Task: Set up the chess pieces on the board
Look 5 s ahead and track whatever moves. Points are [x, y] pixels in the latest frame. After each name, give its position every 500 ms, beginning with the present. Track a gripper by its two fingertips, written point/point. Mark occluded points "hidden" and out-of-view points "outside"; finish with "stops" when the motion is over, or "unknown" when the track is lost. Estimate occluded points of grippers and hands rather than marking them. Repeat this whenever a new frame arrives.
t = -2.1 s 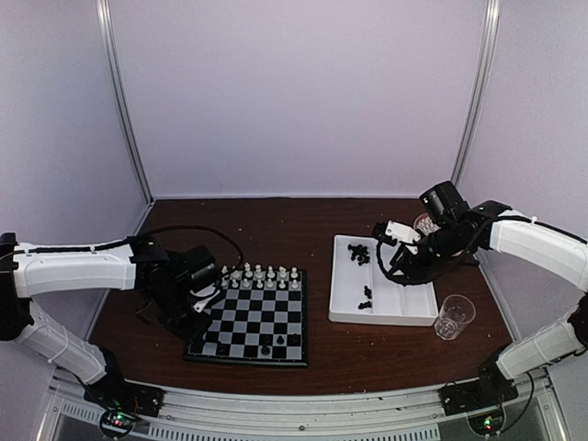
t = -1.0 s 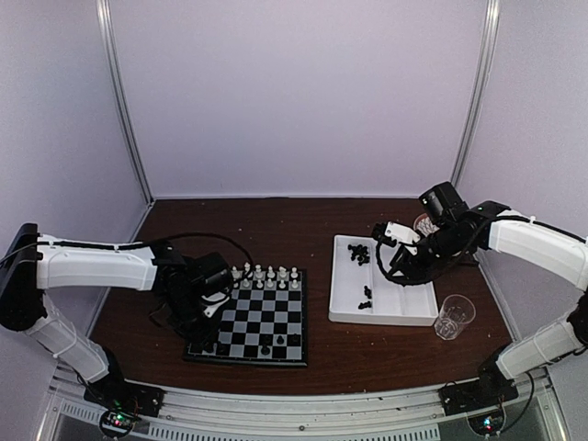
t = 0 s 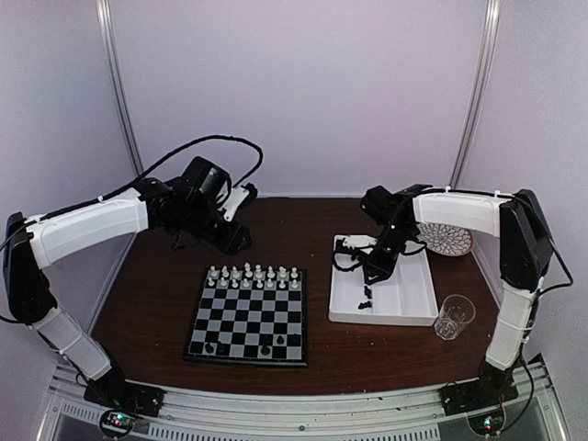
black chess pawn: [365, 305] [365, 305] [365, 306] [363, 308] [356, 305] [346, 301] [336, 296] [335, 296] [334, 298] [327, 302] [329, 297]
robot's left gripper: [237, 236]/[250, 244] [238, 241]/[251, 249] [238, 240]/[251, 249] [239, 240]/[252, 249] [239, 241]/[252, 249] [239, 241]/[252, 249] [241, 243]/[254, 252] [242, 247]/[255, 256] stops
robot's right gripper: [367, 284]/[370, 276] [364, 297]/[367, 288] [365, 296]/[369, 284] [356, 311]/[359, 303] [360, 309]/[363, 299] [358, 314]/[361, 304] [349, 303]/[353, 295] [343, 294]/[348, 289] [334, 295]/[340, 290] [327, 302]/[336, 294] [332, 299]/[341, 290]

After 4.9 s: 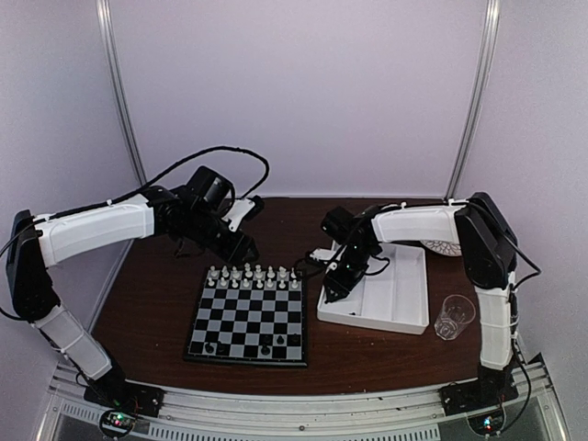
black chess pawn: [328, 298] [336, 289] [339, 286] [344, 281] [347, 278] [348, 277] [347, 279] [329, 277] [282, 284] [214, 310] [207, 321]
robot's left gripper: [245, 249]/[257, 258] [245, 249]/[258, 258] [246, 249]/[258, 258] [246, 249]/[259, 258] [296, 252]/[306, 252] [332, 279]/[339, 274] [340, 276]/[344, 272] [341, 276]/[342, 275] [290, 264]/[291, 264] [200, 315]/[201, 317] [198, 324]/[200, 325]
robot's right gripper: [331, 300]/[340, 291] [343, 296]/[351, 287] [345, 295]/[348, 290] [347, 292]/[348, 290] [354, 276]/[355, 275] [355, 284]/[356, 282] [352, 287]/[353, 285] [352, 288]/[353, 286] stops

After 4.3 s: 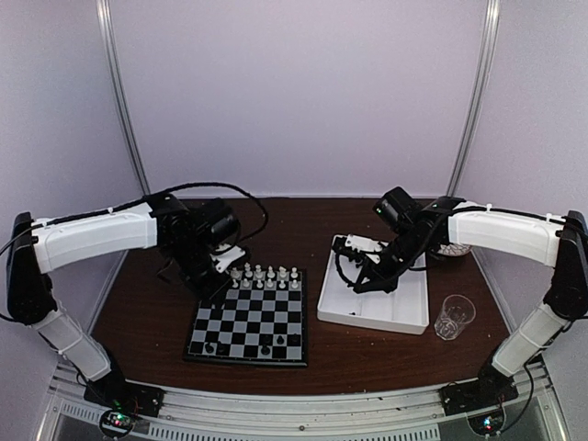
black chess pawn: [216, 306] [209, 317] [202, 329] [198, 334] stops
black chess pawn: [352, 285] [352, 285] [352, 285] [352, 285] [352, 286] [350, 284] [338, 283] [331, 286] [332, 287] [339, 274] [351, 249]
robot's left gripper: [220, 302]/[221, 303] [195, 322]/[197, 323] [200, 329]/[202, 330] [202, 332]/[203, 333] [199, 330]/[202, 333] [195, 309]/[206, 318] [275, 276]/[290, 274] [319, 292]/[328, 286] [328, 289]/[332, 286] [332, 285]/[335, 283] [346, 260]/[346, 257]
robot's right gripper: [355, 291]/[356, 289] [355, 291]/[356, 289] [355, 291]/[356, 289] [356, 291]/[356, 289] [355, 292]/[356, 290] [356, 292]/[357, 290] [335, 283]/[336, 280] [333, 291]/[334, 288] [333, 292]/[333, 289] [340, 288]/[341, 279] [352, 251]/[353, 247]

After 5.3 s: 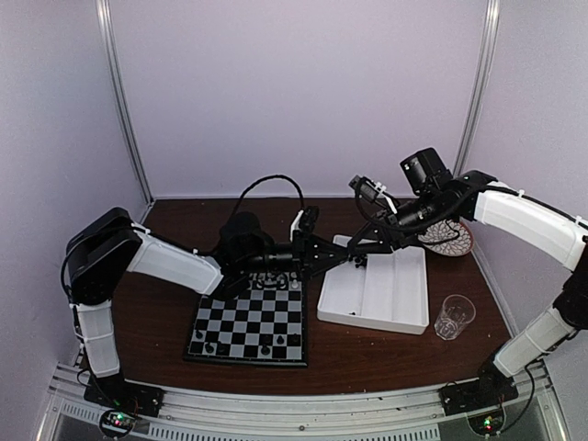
black chess knight: [210, 348] [210, 348] [210, 348] [210, 348] [210, 348] [210, 348] [213, 349] [217, 349] stops
black chess pawn: [349, 251] [350, 250] [350, 249] [349, 248] [322, 276] [286, 315] [277, 323] [271, 329] [264, 334] stops
robot's left gripper: [347, 255]/[348, 252] [348, 252]/[347, 249] [347, 251]/[347, 248] [340, 261]/[339, 248] [216, 234]/[235, 228] [170, 318]/[188, 314] [190, 320]/[203, 316] [196, 324]/[209, 320] [195, 323]/[209, 319] stops
robot's right gripper: [349, 251]/[349, 247] [350, 249]/[351, 246] [351, 250]/[351, 249] [354, 248]/[354, 247] [326, 280]/[326, 278] [290, 314]/[289, 312] [269, 316]/[269, 314] [266, 331]/[266, 329] [267, 332]/[266, 330] [269, 339]/[268, 336] [270, 339]/[269, 334]

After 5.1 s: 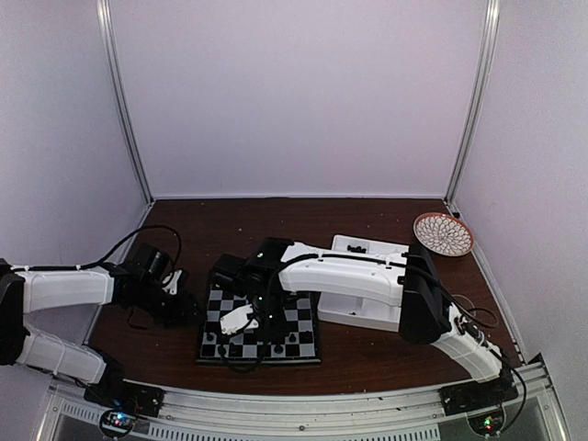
black chess pawn: hidden hidden hidden hidden hidden [358, 263] [358, 263] [358, 263] [358, 263] [349, 255] [317, 268]
black chess pawn: hidden hidden hidden hidden hidden [364, 262] [364, 262] [364, 262] [364, 262] [348, 268] [334, 273]
robot's left gripper: [192, 322]/[207, 318] [192, 323]/[207, 319] [192, 324]/[207, 320] [192, 324]/[207, 320] [182, 291]/[198, 289] [186, 265]/[202, 264] [184, 268]/[200, 268] stops
robot's right gripper: [270, 339]/[269, 333] [270, 338]/[269, 335] [268, 337]/[267, 335] [266, 340]/[264, 330] [290, 295]/[289, 283] [357, 251]/[362, 243] [352, 254]/[357, 248] [358, 254]/[362, 249] [359, 259]/[361, 257] [363, 253]/[364, 252] [306, 273]/[306, 271]

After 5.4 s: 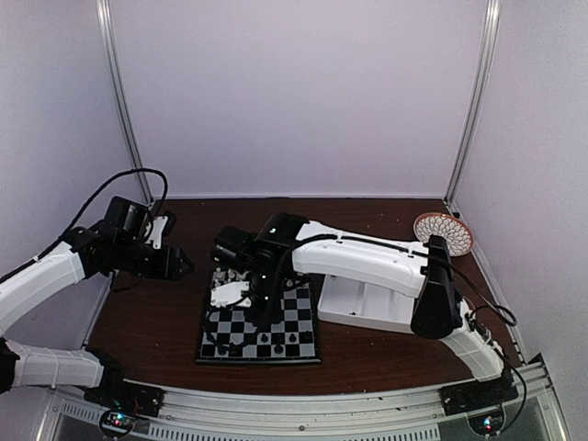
black chess pawn: [255, 324] [250, 337] stops
black chess pawn: hidden hidden hidden hidden [334, 273] [334, 272] [334, 271] [332, 275] [330, 279] [331, 285] [333, 292]
robot's right gripper: [258, 320]/[258, 318] [252, 335]/[252, 333] [253, 337]/[253, 335] [253, 340]/[253, 329] [279, 281]/[279, 270] [349, 255]/[352, 251] [337, 269]/[343, 265] [335, 271]/[344, 266] [330, 276]/[337, 273] [328, 281]/[334, 278] [341, 283]/[347, 279]

